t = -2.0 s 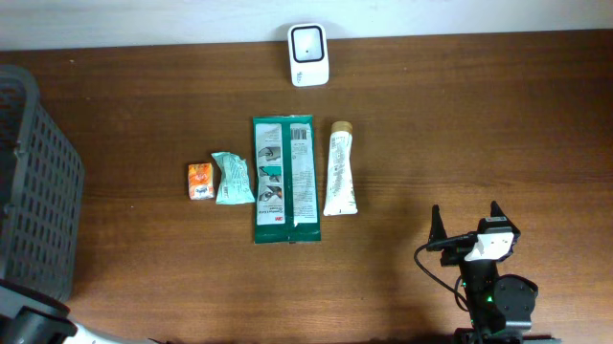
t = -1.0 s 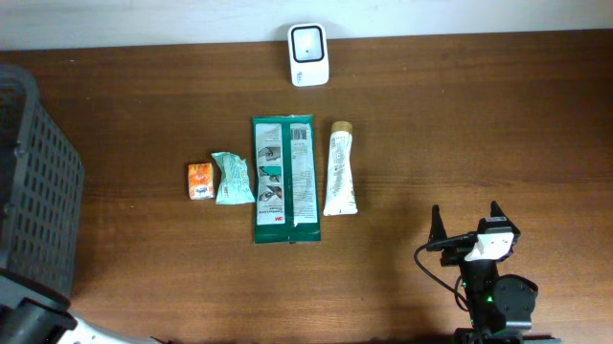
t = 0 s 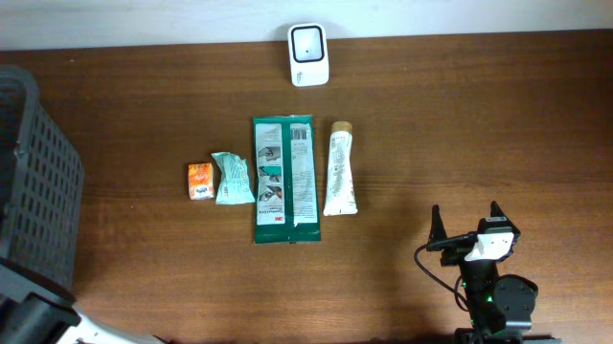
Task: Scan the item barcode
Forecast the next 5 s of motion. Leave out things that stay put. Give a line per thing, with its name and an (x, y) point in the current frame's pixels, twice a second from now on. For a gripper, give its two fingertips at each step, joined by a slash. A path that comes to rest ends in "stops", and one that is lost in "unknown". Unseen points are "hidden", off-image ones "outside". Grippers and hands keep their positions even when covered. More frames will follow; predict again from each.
small jar with green lid: hidden hidden hidden (98, 93) (212, 108) (327, 123) (360, 144) (372, 167) (377, 176) stops
robot's left gripper: outside outside outside (63, 100)/(102, 88) (183, 111)/(215, 108) (305, 113)/(334, 122) (377, 158)/(402, 175) (365, 164)/(398, 186) (358, 111)/(401, 134) (164, 86)/(216, 83) (93, 98)/(146, 94)

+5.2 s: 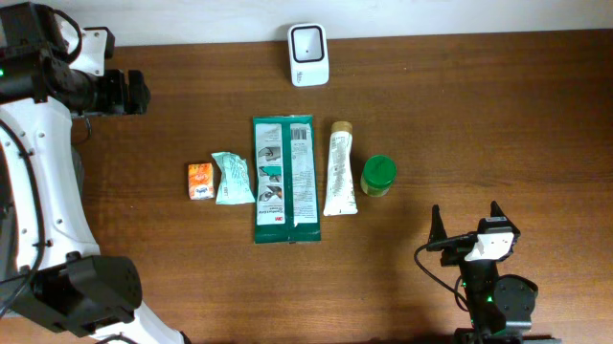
robot's right gripper: (438, 207)/(489, 204) (438, 207)/(490, 204) (431, 211)/(482, 202) (442, 191)/(497, 182) (430, 159)/(479, 158) (382, 167)/(423, 158) (360, 174)/(398, 158) (360, 178)/(397, 166) (361, 181)/(397, 172) (361, 182)/(397, 171) (360, 183)/(391, 171)

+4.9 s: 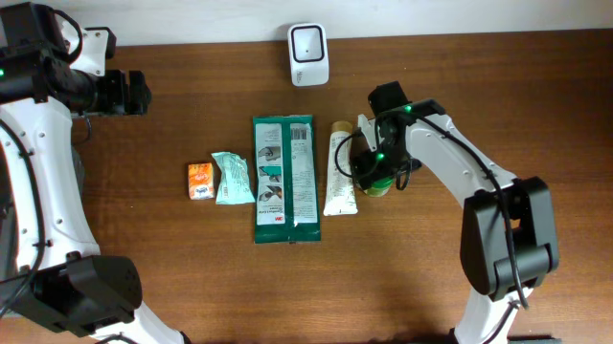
small jar with green lid: (377, 176) (375, 178) (374, 175) (326, 167) (320, 163) (340, 112) (328, 38) (310, 16) (306, 30) (336, 70) (387, 125)
robot's right gripper: (359, 184)/(393, 171) (365, 182)/(386, 174) (363, 168)/(385, 169) (320, 157)/(335, 175) (314, 153)/(328, 172) (329, 116)/(347, 119) (313, 12)/(335, 10) (300, 23)/(320, 20) (300, 28)/(320, 25) (306, 49)/(327, 44) (367, 120)/(390, 117)

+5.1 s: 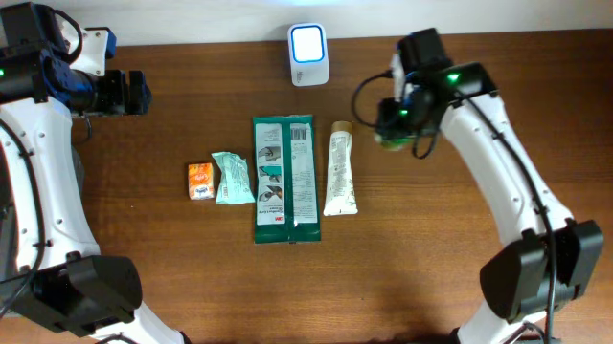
small jar with green lid: (394, 133) (476, 158) (512, 169) (515, 167) stops
white tube with gold cap: (340, 169) (340, 169) (340, 169) (340, 169) (340, 169) (340, 169) (340, 169) (341, 169) (347, 166) (367, 173) (380, 177)
robot's right gripper: (384, 129)/(406, 127) (471, 149)/(491, 157) (508, 158)/(526, 170) (498, 147)/(536, 172) (441, 113)/(479, 134) (364, 157)/(393, 164) (342, 179)/(361, 184) (341, 186)/(342, 186) (344, 177)/(344, 177) (355, 185)/(355, 185) (377, 193)/(385, 194)

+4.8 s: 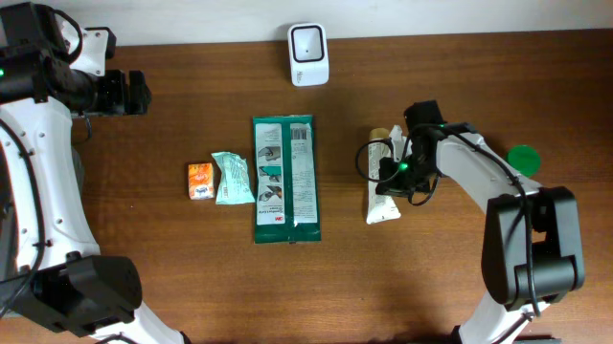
white tube with gold cap: (381, 177) (376, 176) (366, 162) (350, 130) (350, 123) (351, 78) (349, 68) (347, 57) (346, 50) (350, 54) (354, 59)
robot's right gripper: (381, 193)/(381, 193) (374, 195)/(381, 196) (351, 186)/(352, 186) (342, 157)/(342, 157) (342, 159)/(342, 159) (342, 107)/(342, 107) (333, 75)/(333, 75) (337, 60)/(337, 60) (356, 57)/(356, 56) (348, 59)/(348, 58) (339, 61)/(340, 61)

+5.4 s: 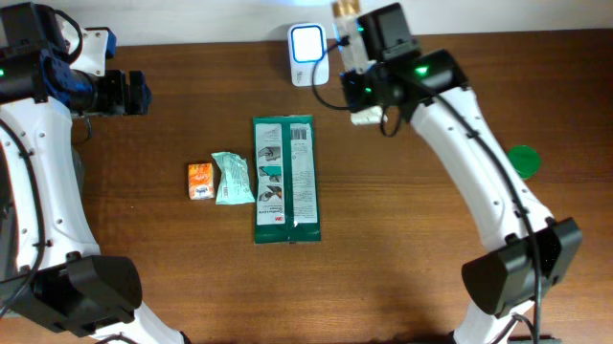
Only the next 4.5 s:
white tube with gold cap: (357, 62) (400, 117) (429, 163) (478, 174) (483, 177) stops
robot's left gripper: (97, 96)/(149, 94) (97, 96)/(149, 94) (97, 96)/(149, 94) (97, 96)/(149, 94) (97, 96)/(149, 94) (97, 96)/(149, 94) (97, 96)/(149, 94) (103, 91)/(154, 89) (231, 94)/(231, 94) (252, 135)/(252, 135)
robot's right gripper: (357, 86)/(357, 86) (400, 138)/(400, 138) (431, 181)/(431, 181) (472, 191)/(473, 191) (470, 169)/(497, 175) (393, 125)/(418, 129) (323, 151)/(345, 153) (323, 164)/(344, 167) stops

